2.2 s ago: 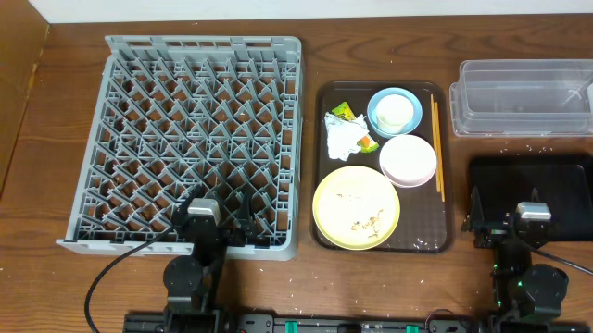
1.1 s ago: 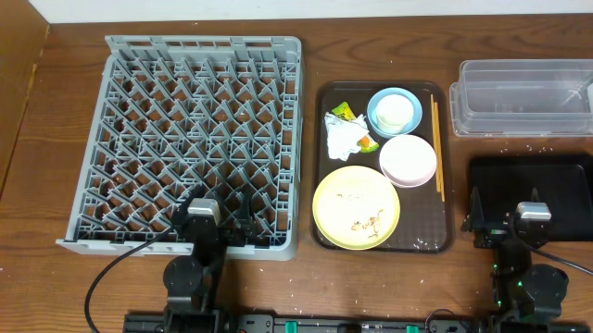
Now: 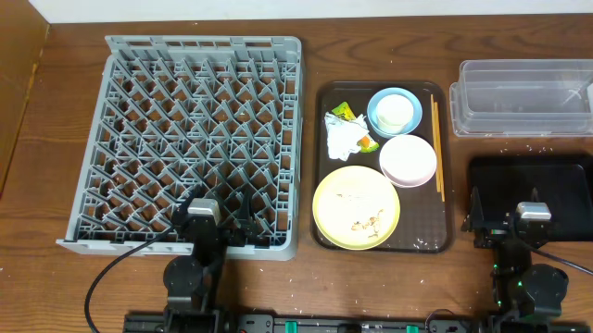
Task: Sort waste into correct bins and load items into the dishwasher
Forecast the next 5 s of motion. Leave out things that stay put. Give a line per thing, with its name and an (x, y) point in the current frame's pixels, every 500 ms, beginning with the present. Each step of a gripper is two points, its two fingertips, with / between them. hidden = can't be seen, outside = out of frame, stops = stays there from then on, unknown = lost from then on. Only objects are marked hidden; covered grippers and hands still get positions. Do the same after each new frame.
left gripper: (197, 187)/(247, 190) (197, 187)/(247, 190) (203, 185)/(252, 191) (217, 182)/(262, 196) (231, 178)/(273, 200) (221, 180)/(265, 193) (184, 189)/(227, 179) (186, 193)/(219, 180) stops
right gripper: (475, 188)/(535, 189) (475, 188)/(535, 189) (475, 188)/(535, 189) (475, 188)/(535, 189) (475, 188)/(535, 189) (475, 188)/(535, 189) (484, 179)/(549, 181) (491, 177)/(577, 161) (433, 92)/(491, 38) (340, 112)/(372, 77) (312, 133)/(342, 121)

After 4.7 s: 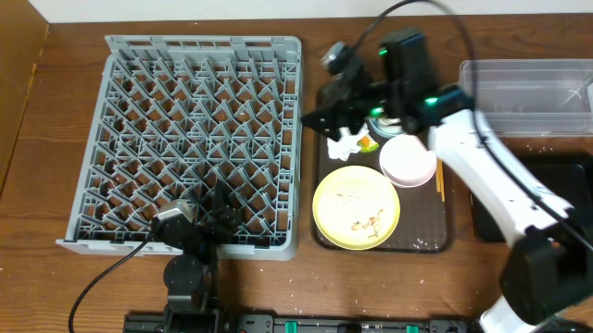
crumpled white napkin: (345, 135) (345, 135) (345, 135) (345, 136) (345, 137) (348, 137) (347, 140) (347, 141) (347, 141) (349, 130) (352, 113)
right gripper: (303, 120)/(324, 93) (316, 135)/(346, 123) (327, 140)/(356, 129) (335, 143)/(361, 133) (339, 143)/(356, 137) (340, 140)/(358, 133) (340, 142)/(363, 134) (341, 146)/(363, 138) (343, 146)/(358, 140) (344, 136)/(356, 132) (344, 119)/(356, 115)

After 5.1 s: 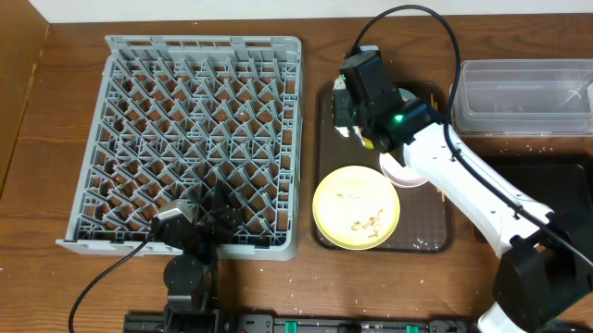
crumpled white napkin: (352, 109) (422, 49) (514, 57) (524, 59) (527, 72) (511, 107) stops
right gripper: (344, 116)/(356, 112) (417, 67)/(426, 57) (502, 67)/(511, 56) (513, 67)/(522, 57) (521, 75)/(525, 62) (501, 86)/(494, 62) (441, 71)/(448, 48) (337, 119)/(363, 107) (335, 137)/(365, 126) (339, 145)/(369, 129) (343, 143)/(365, 129)

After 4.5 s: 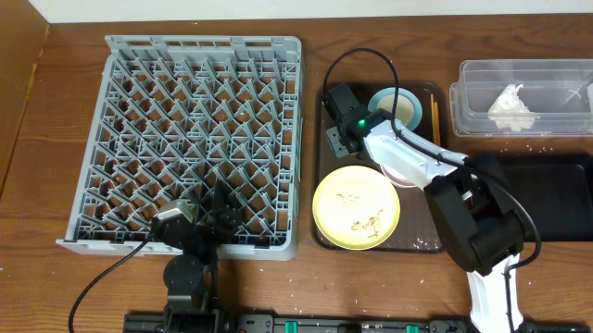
yellow-green snack wrapper: hidden hidden hidden (484, 72) (529, 103) stops
right gripper: (339, 145)/(369, 129) (343, 143)/(365, 129) (405, 90)/(420, 78) (479, 66)/(479, 46) (526, 76)/(505, 41) (404, 78)/(414, 56) (374, 96)/(405, 88) (374, 115)/(410, 108) (370, 123)/(407, 113) (363, 115)/(398, 106) (299, 82)/(310, 70)

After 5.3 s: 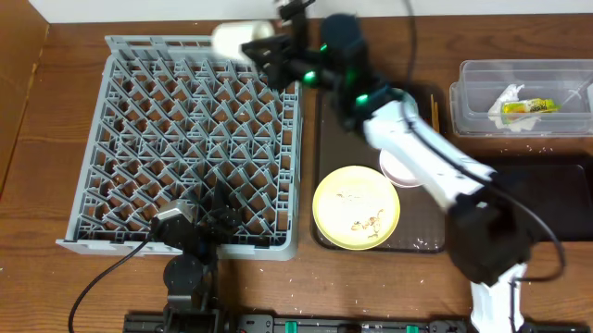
white cup: (243, 42) (200, 119) (187, 130) (189, 147) (203, 151) (216, 152) stops
left gripper: (188, 194)/(220, 181) (188, 194)/(220, 181) (188, 194)/(220, 181) (188, 194)/(220, 181) (188, 194)/(220, 181) (188, 194)/(220, 181) (188, 194)/(220, 181) (193, 194)/(224, 182) (201, 191)/(230, 184) (211, 181)/(233, 178) (207, 165)/(219, 168)
right gripper: (252, 59)/(245, 45) (206, 124)/(203, 116) (196, 134)/(193, 126) (200, 146)/(195, 138) (217, 135)/(220, 123) (234, 118)/(241, 104) (255, 93)/(254, 82) (343, 61)/(342, 44) (397, 53)/(391, 35) stops

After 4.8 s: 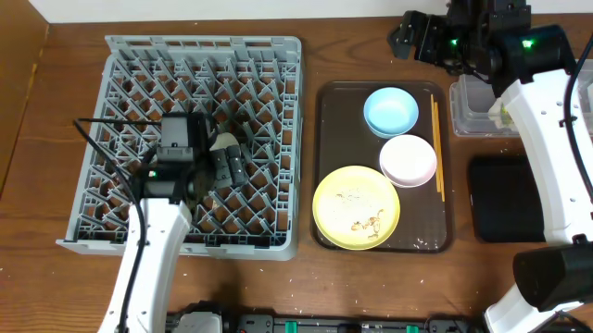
left gripper: (222, 168)/(239, 166) (184, 161)/(190, 171) (193, 150)/(196, 163) (200, 145)/(202, 159) (214, 141)/(216, 154) (218, 133)/(220, 150) (192, 133)/(199, 154) (148, 149)/(164, 170) (108, 166)/(132, 184) (87, 179)/(113, 186) (87, 179)/(113, 186)
right gripper: (397, 53)/(391, 35) (397, 53)/(391, 35) (397, 53)/(391, 35) (397, 53)/(391, 35) (397, 53)/(391, 35) (397, 53)/(391, 35) (396, 52)/(390, 34) (394, 49)/(387, 30) (381, 55)/(378, 37) (339, 95)/(356, 81) (349, 114)/(373, 108)

